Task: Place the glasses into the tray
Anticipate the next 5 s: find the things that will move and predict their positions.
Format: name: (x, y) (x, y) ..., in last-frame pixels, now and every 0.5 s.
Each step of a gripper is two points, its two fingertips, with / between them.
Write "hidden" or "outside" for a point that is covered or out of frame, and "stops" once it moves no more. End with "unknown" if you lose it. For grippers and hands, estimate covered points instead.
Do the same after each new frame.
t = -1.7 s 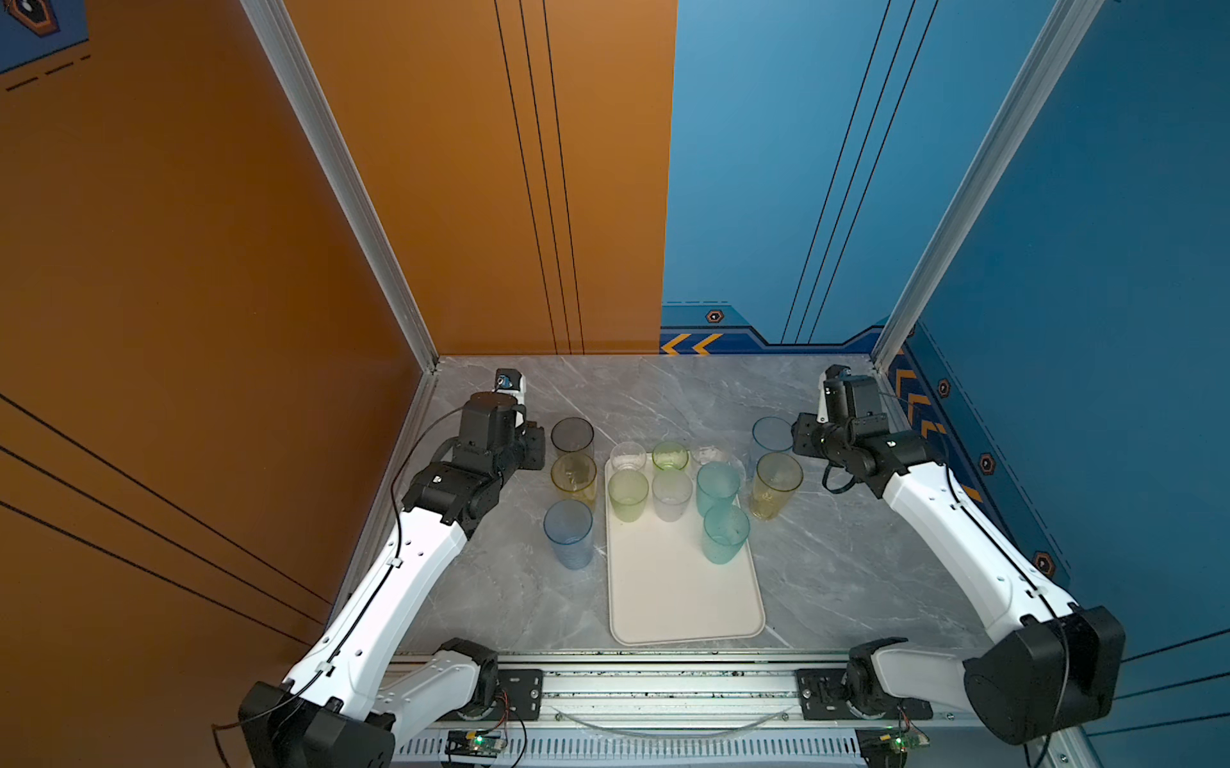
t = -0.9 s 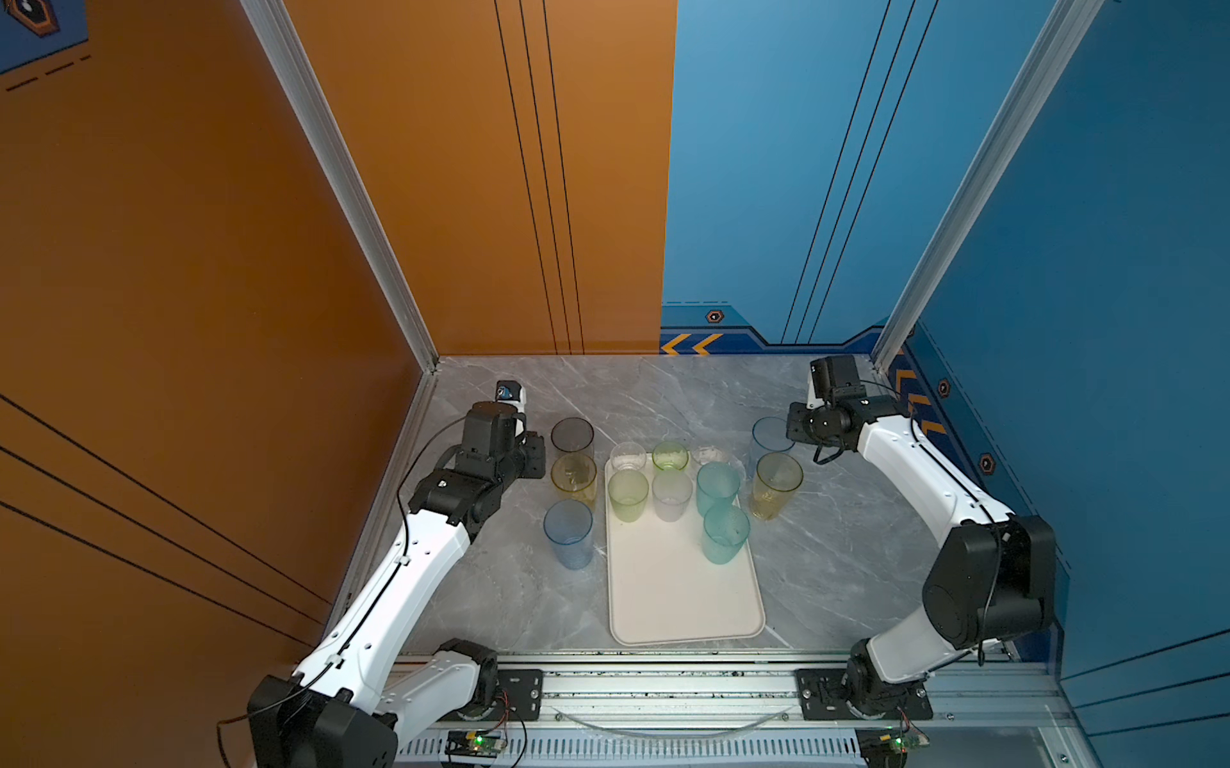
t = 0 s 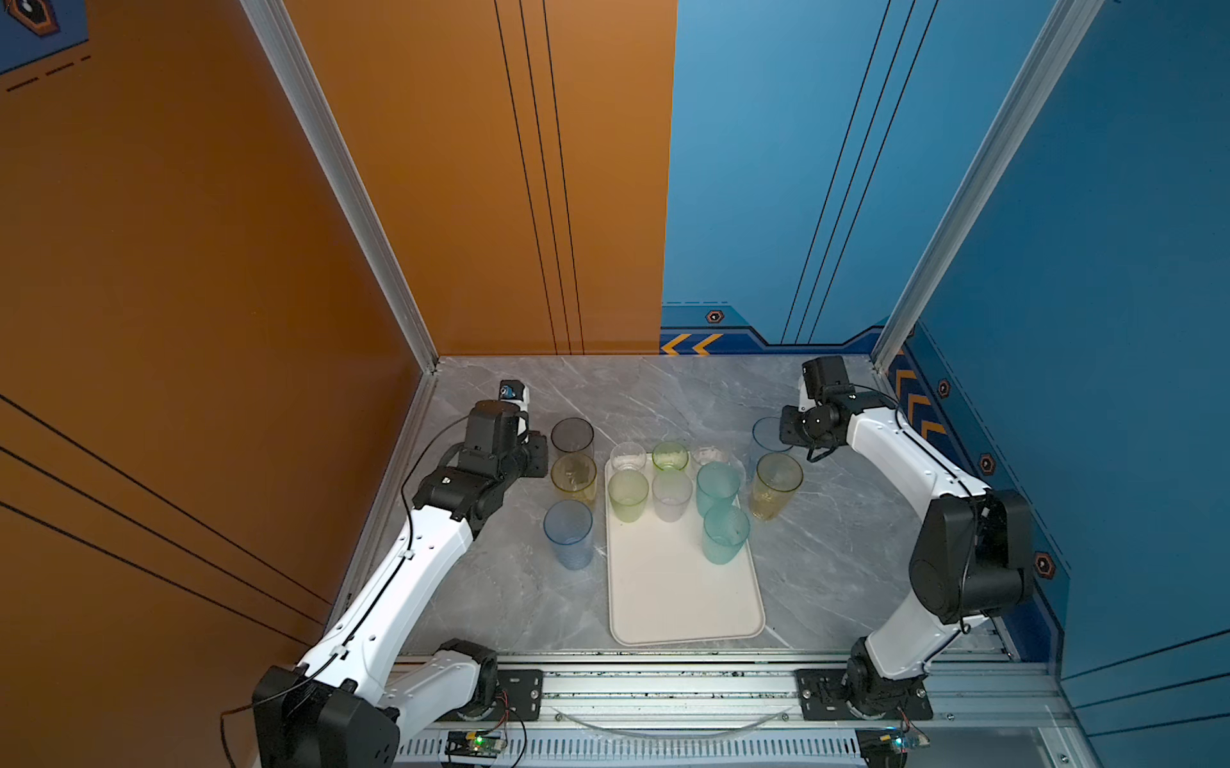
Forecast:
pale blue glass: (769, 445) (769, 443) (775, 417) (716, 432) (687, 504) (681, 523) stops
robot's right gripper: (789, 433)/(795, 434) (791, 432)/(792, 432) (811, 410)/(811, 410) (742, 410)/(743, 410) (703, 485)/(703, 484) (698, 501)/(698, 500) (692, 499)/(692, 498) (691, 501)/(691, 501) stops

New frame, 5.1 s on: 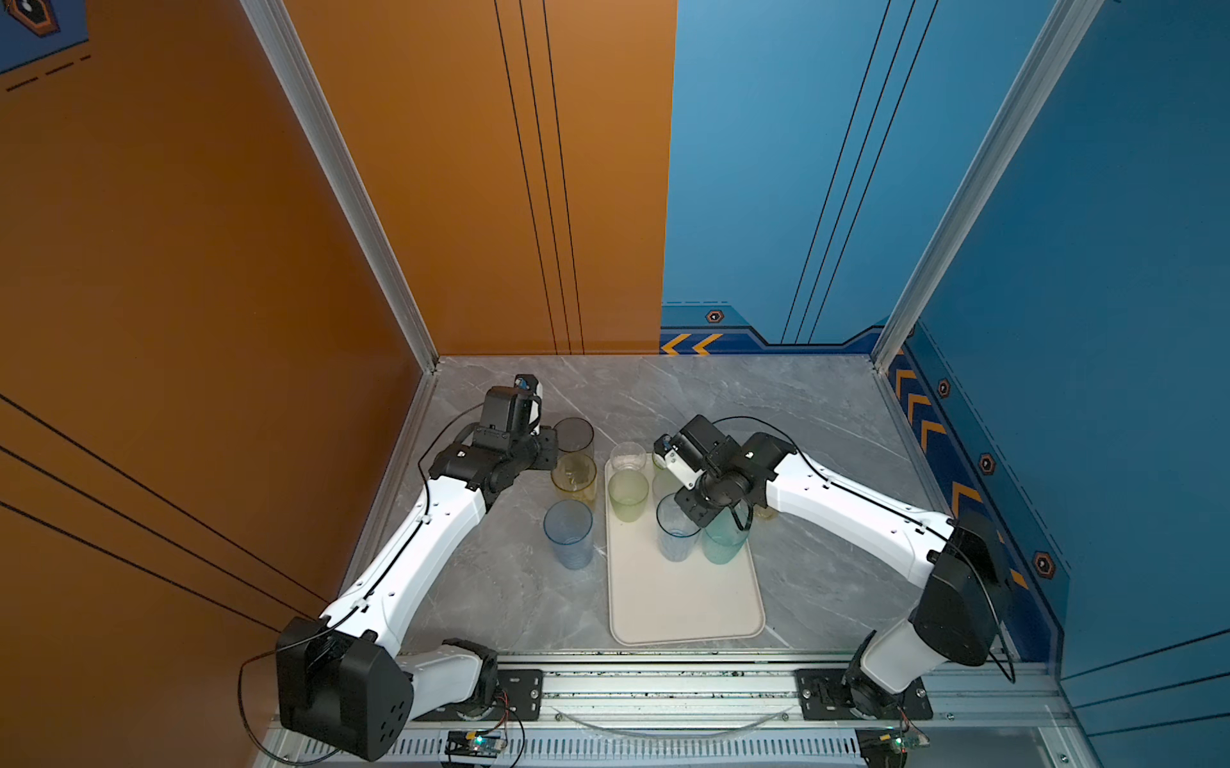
smoky grey glass: (575, 447) (575, 447) (575, 447) (575, 447) (575, 447) (575, 447) (576, 447) (575, 445) (568, 429) (575, 417) (608, 450)
robot's left gripper: (538, 439)/(552, 439) (541, 444)/(553, 444) (540, 437)/(551, 438) (545, 434)/(556, 434) (547, 435)/(558, 436) (550, 437)/(560, 438) (554, 434)/(560, 435) (555, 430)/(557, 431) (549, 424)/(550, 424) (532, 390)/(534, 391) (581, 438)/(584, 440)
robot's right gripper: (686, 508)/(698, 496) (686, 489)/(704, 474) (690, 476)/(709, 462) (692, 475)/(711, 461) (692, 475)/(712, 461) (693, 475)/(713, 461) (693, 476)/(712, 462) (693, 475)/(712, 462) (692, 475)/(712, 461) (703, 471)/(723, 460) (741, 444)/(764, 440)

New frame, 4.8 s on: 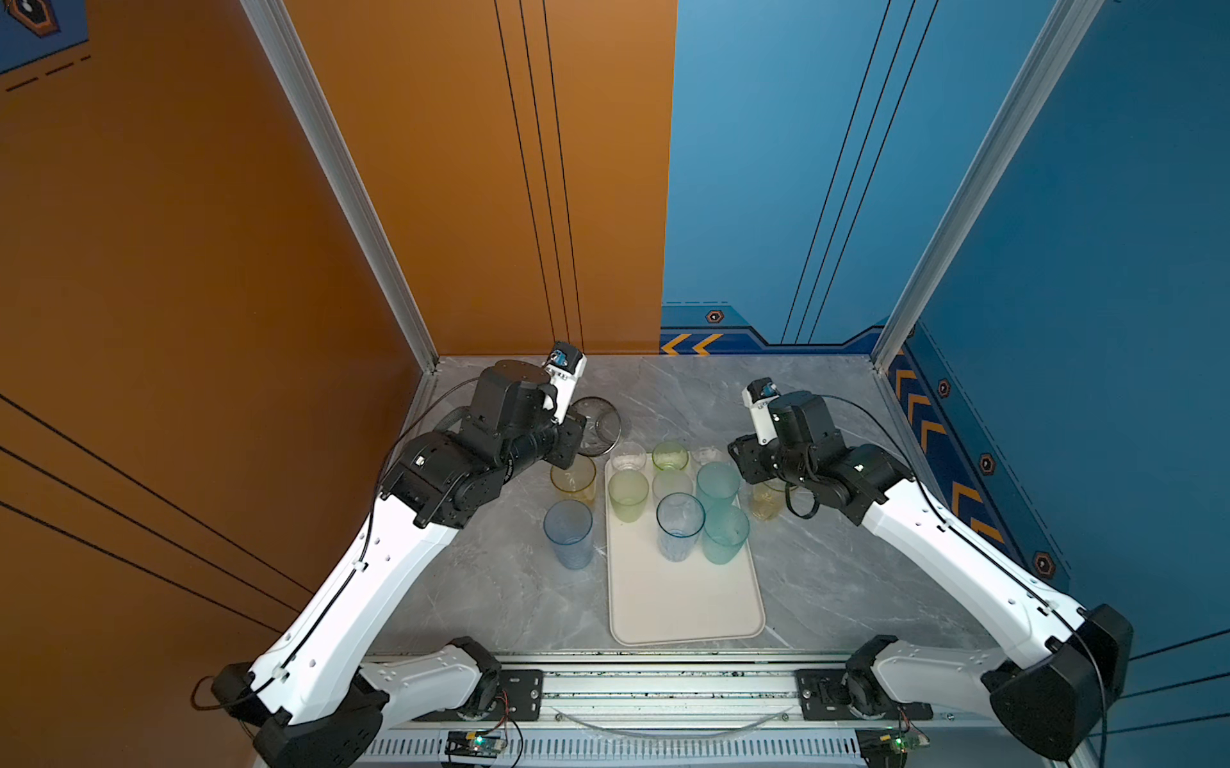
smoky grey glass: (602, 428) (616, 483) (628, 526) stops
robot's left gripper: (571, 411)/(573, 412) (595, 472)/(597, 473) (611, 507)/(613, 508) (611, 506)/(613, 507) (611, 506)/(613, 507) (613, 505)/(615, 506) (612, 503)/(618, 506) (609, 499)/(620, 506) (607, 482)/(618, 489) (587, 441)/(601, 446) (550, 435)/(566, 437)
robot's right gripper: (731, 448)/(754, 442) (738, 444)/(761, 441) (737, 444)/(760, 441) (737, 445)/(760, 441) (736, 446)/(758, 443) (734, 448)/(757, 445) (734, 448)/(756, 445) (734, 448)/(756, 445) (731, 450)/(754, 447) (739, 451)/(763, 448) (810, 458)/(836, 462)

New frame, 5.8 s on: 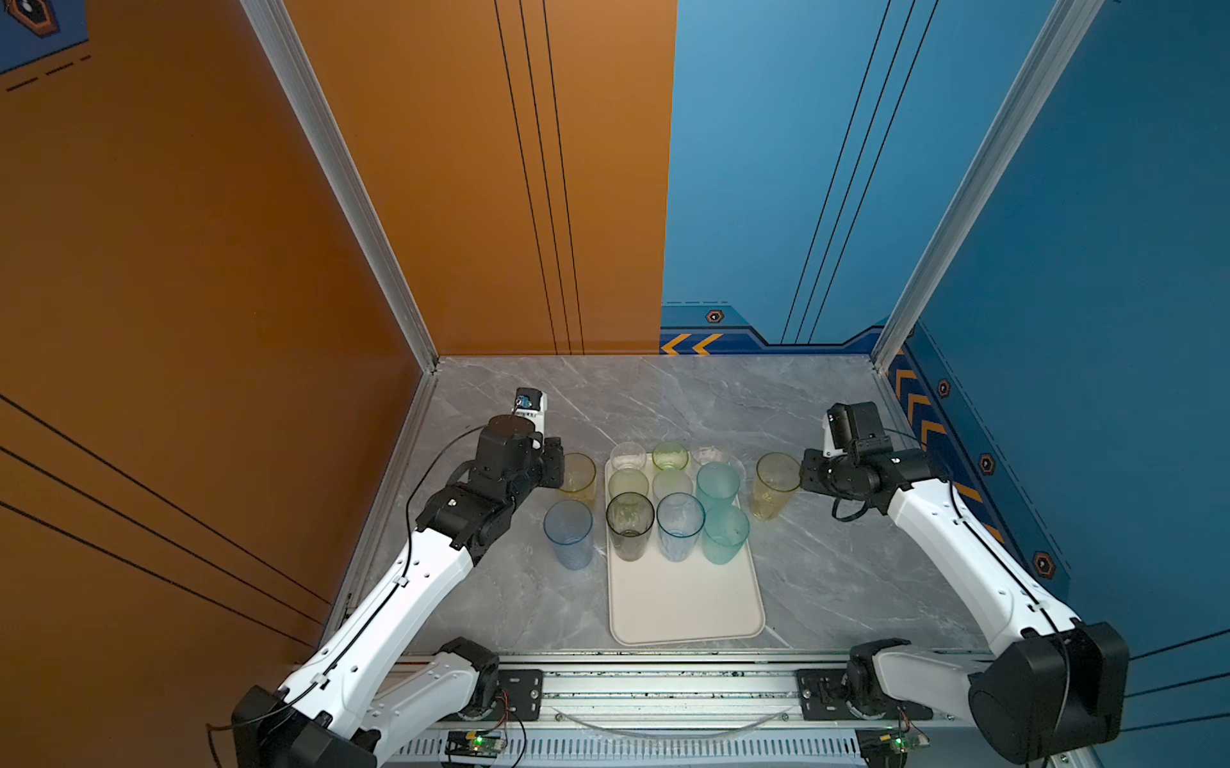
amber glass: (773, 486) (773, 486) (773, 485) (773, 484) (769, 479) (764, 470) (759, 461) (694, 543) (704, 563) (725, 570) (728, 570)
robot's right gripper: (804, 473)/(818, 476) (799, 475)/(810, 478) (796, 472)/(805, 474) (797, 473)/(801, 474) (800, 477)/(801, 477) (827, 464)/(827, 464) (790, 450)/(791, 450) (710, 513)/(710, 512) (710, 545)/(710, 544) (739, 547)/(739, 547) (752, 541)/(753, 541)

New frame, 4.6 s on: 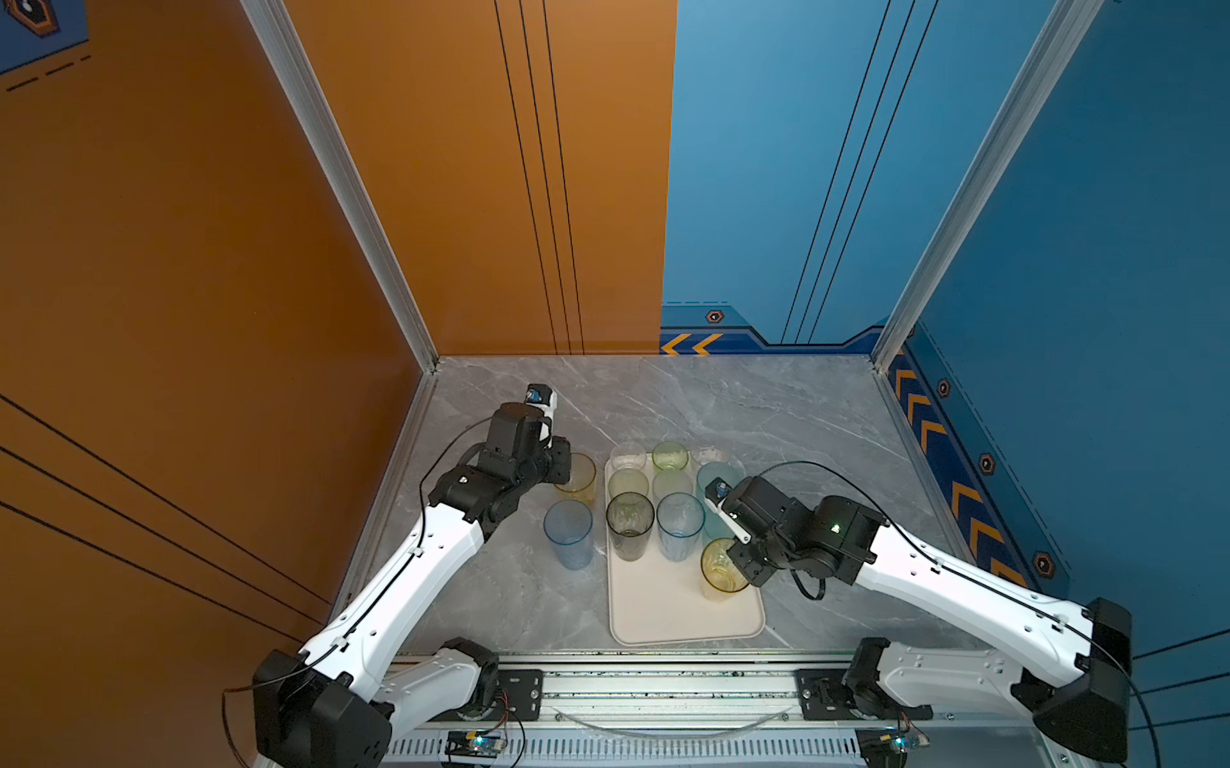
robot's left gripper: (553, 444)/(568, 446) (551, 440)/(566, 442) (551, 441)/(566, 442) (550, 441)/(565, 442) (550, 443)/(564, 444) (550, 443)/(564, 444) (549, 444)/(564, 445) (543, 449)/(557, 451) (532, 454)/(546, 455) (536, 469)/(549, 469) (546, 464)/(558, 465)
robot's right gripper: (740, 547)/(741, 546) (753, 540)/(754, 540) (750, 545)/(750, 544) (747, 544)/(748, 544) (747, 548)/(752, 544) (747, 548)/(756, 541) (746, 542)/(760, 531) (742, 509)/(764, 497) (737, 460)/(761, 452) (723, 451)/(746, 444) (726, 450)/(749, 444)

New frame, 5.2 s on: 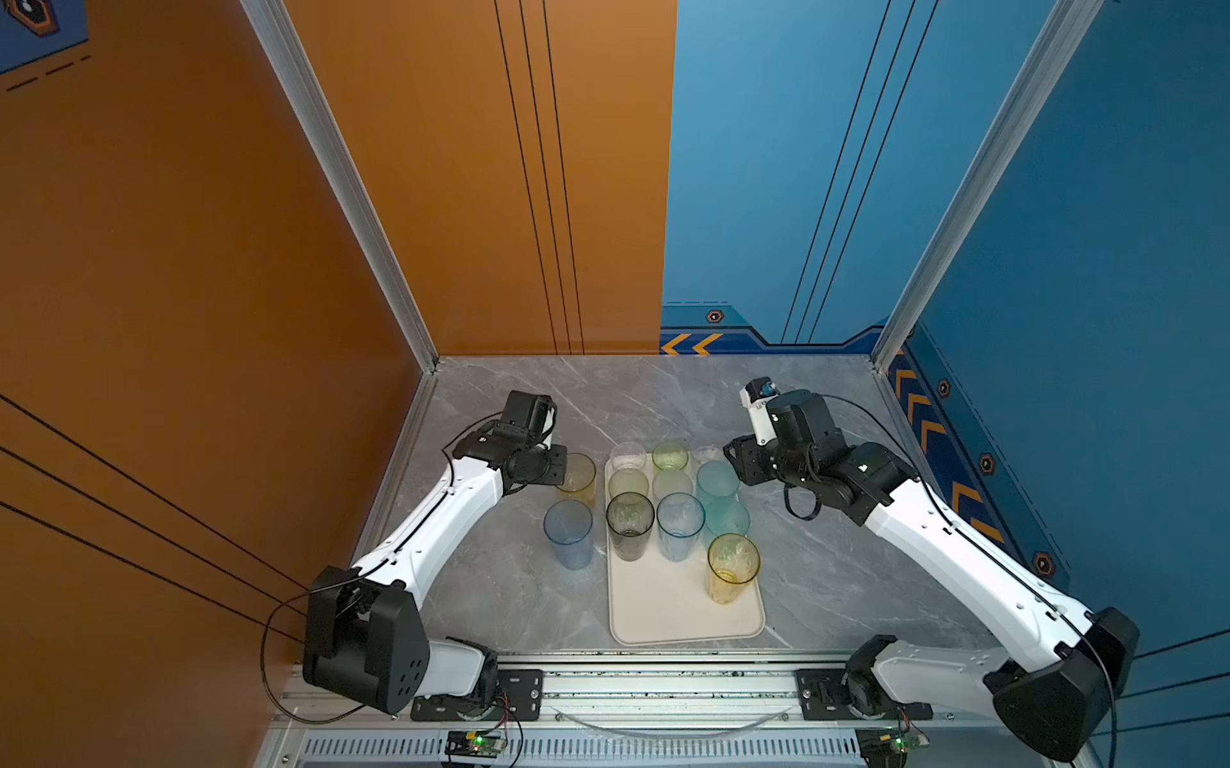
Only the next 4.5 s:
amber glass: (575, 484) (575, 484) (575, 481) (575, 479) (569, 462) (573, 430) (601, 463) (638, 540) (664, 569) (676, 572)
robot's left gripper: (547, 466)/(558, 467) (550, 468)/(559, 469) (552, 467)/(559, 467) (555, 466)/(557, 467) (547, 460)/(549, 461) (537, 409)/(539, 410) (572, 441)/(574, 442) (620, 519)/(622, 521) (651, 540)/(653, 542) (667, 543)/(668, 545)

